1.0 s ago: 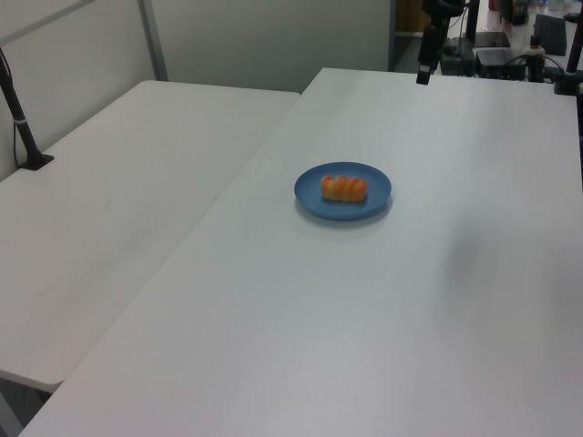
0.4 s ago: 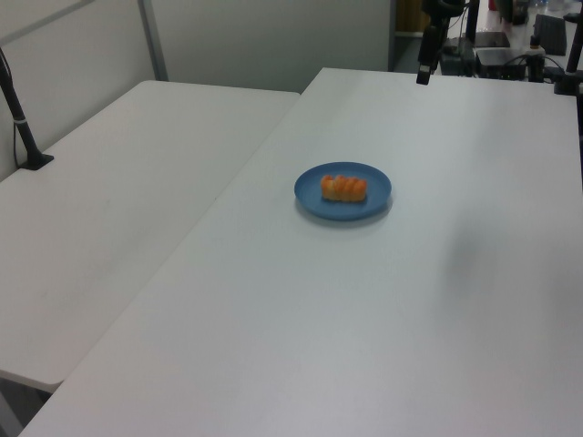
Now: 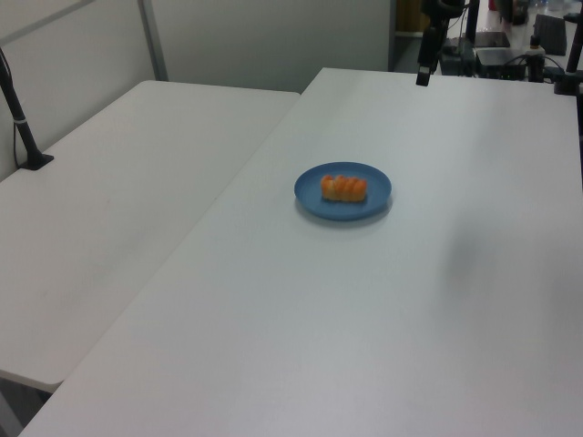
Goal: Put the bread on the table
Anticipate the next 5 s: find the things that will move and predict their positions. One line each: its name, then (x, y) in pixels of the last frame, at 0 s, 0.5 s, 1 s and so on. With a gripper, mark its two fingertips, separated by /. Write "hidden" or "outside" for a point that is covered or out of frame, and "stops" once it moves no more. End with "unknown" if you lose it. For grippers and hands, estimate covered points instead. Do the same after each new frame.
golden bread roll: (343, 188) (343, 188) (343, 188) (343, 188) (343, 188) (343, 189) (343, 174) (341, 148) (328, 176) (309, 236) (295, 278)
gripper: (429, 72)/(421, 86) (403, 85)/(394, 99) (369, 116)/(360, 132) (355, 148)/(347, 166) (346, 173)/(339, 192) (345, 186)/(341, 201) (342, 179)/(339, 189) (344, 141)/(341, 151) (334, 169)/(331, 181) (312, 233)/(309, 246) (294, 280)/(290, 294)

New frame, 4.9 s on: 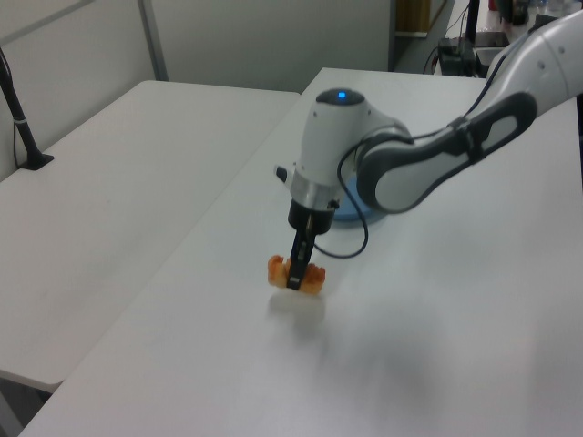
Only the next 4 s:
golden bread roll: (296, 275) (292, 288) stops
gripper: (296, 273)/(292, 287) (292, 286)/(288, 301) (288, 261)/(281, 288) (326, 175)/(318, 198) (416, 91)/(406, 108) (466, 41)/(451, 53) (447, 52)/(439, 65) (447, 58)/(440, 71) (447, 59)/(440, 73)

